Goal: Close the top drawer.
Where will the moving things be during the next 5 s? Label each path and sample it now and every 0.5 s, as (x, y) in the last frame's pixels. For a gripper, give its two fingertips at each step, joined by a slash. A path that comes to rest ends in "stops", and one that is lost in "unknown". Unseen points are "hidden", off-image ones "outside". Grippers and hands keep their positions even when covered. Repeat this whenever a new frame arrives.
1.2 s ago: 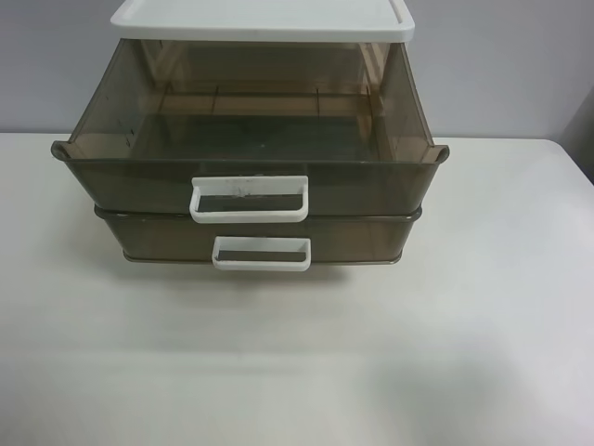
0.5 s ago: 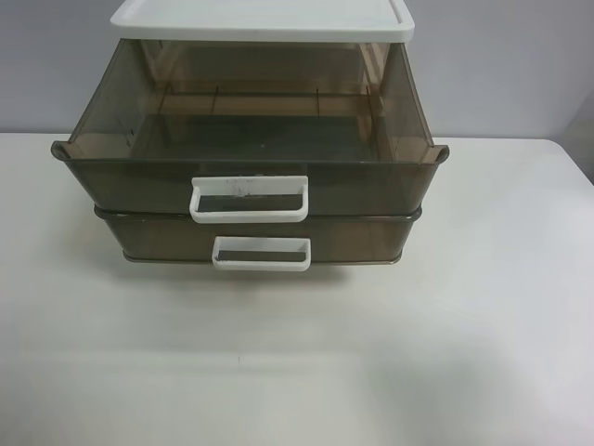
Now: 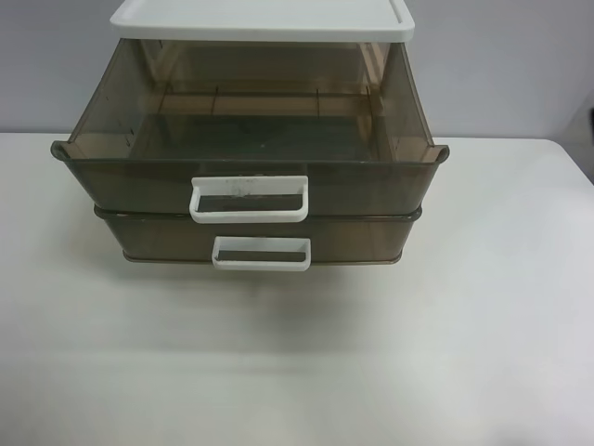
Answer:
translucent brown drawer with white handle: (253, 133) (253, 133) (253, 133) (255, 128) (257, 118) (261, 97) (263, 83) (264, 77) (264, 74) stops
black robot gripper: outside outside outside outside (177, 328)/(200, 335) (193, 243)/(211, 251) (197, 181)/(212, 190) outside outside outside outside

